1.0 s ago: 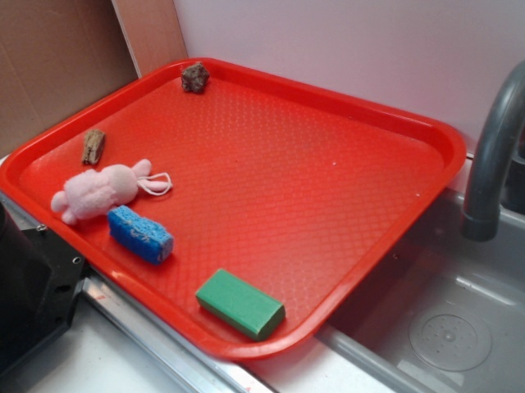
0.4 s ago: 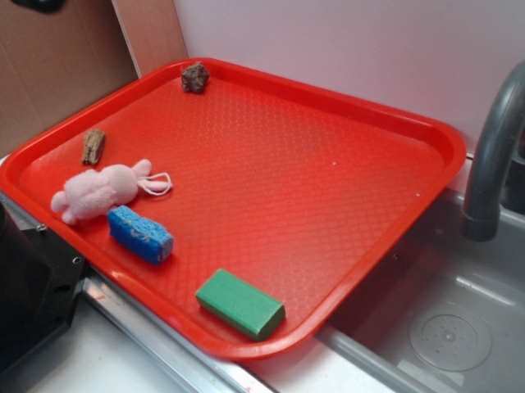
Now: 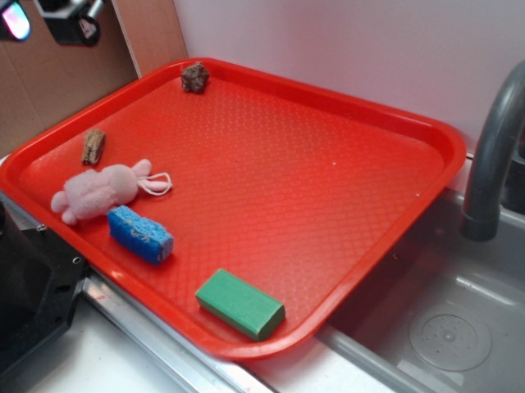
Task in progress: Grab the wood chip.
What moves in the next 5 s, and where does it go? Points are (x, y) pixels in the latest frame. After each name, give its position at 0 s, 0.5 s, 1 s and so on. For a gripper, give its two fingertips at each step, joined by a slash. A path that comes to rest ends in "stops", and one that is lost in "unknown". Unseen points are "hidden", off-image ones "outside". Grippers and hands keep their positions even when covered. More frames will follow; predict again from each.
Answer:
brown wood chip: (94, 147) (94, 147) (94, 147) (93, 147) (92, 147) (92, 145) (93, 143) (94, 141) (98, 138) stops
robot's right gripper: (24, 35)/(82, 41) (57, 112)/(111, 108) (33, 171)/(83, 171) (105, 106)/(155, 111) (110, 101)/(160, 106) (83, 108)/(140, 102) (59, 138)/(115, 132) (64, 151)/(117, 151) (81, 145)/(131, 148) (90, 98)/(124, 112) (111, 118)/(124, 139)

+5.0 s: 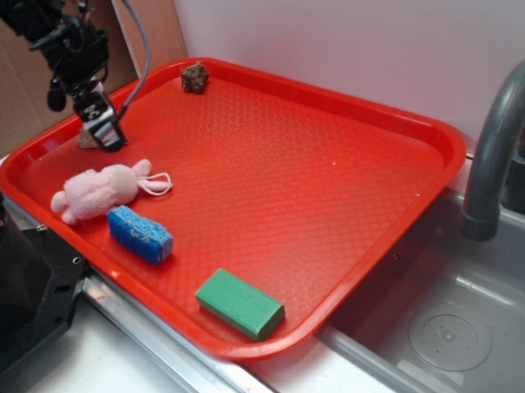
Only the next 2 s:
brown wood chip: (101, 137) (89, 142) (83, 145) (81, 133) (89, 96)
robot's right gripper: (111, 118)/(124, 139) (106, 137)/(115, 161) (118, 142)/(123, 156) (119, 131)/(126, 144) (127, 71)/(152, 79)

